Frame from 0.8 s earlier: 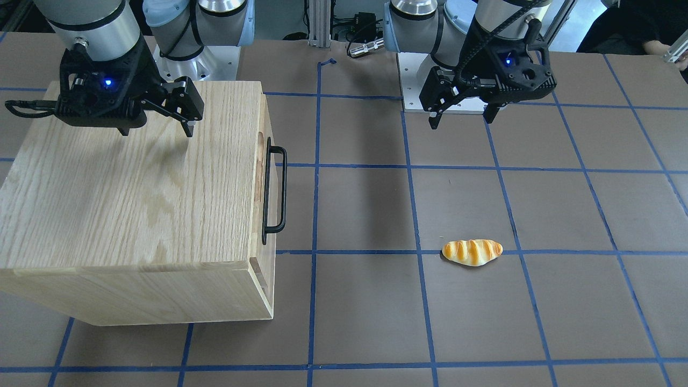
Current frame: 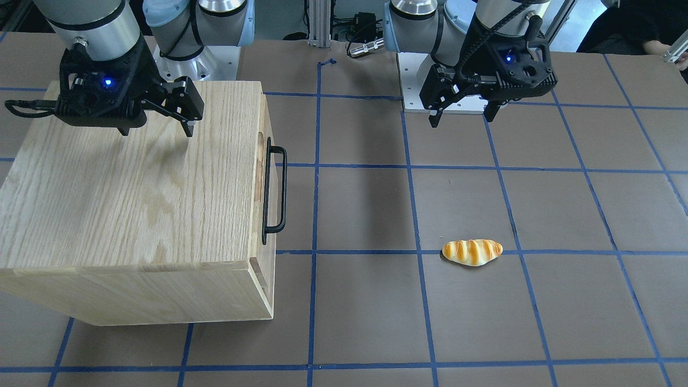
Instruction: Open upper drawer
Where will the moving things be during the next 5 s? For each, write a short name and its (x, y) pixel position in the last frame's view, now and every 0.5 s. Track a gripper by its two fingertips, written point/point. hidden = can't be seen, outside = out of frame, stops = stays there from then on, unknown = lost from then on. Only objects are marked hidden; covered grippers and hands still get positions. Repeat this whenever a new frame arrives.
wooden upper drawer with black handle: (193, 190) (193, 190) (193, 190) (193, 190) (193, 190) (193, 190) (218, 190) (251, 190) (287, 190) (323, 190) (333, 190)
robot's left gripper: (484, 119)/(434, 125) (484, 119)/(434, 125) (458, 138)/(408, 140) (373, 174)/(323, 165) (330, 191)/(282, 178) (324, 204)/(278, 191) (340, 213)/(294, 201) (393, 223)/(347, 215) (437, 222)/(392, 218) (468, 222)/(423, 221) (490, 191)/(441, 191)

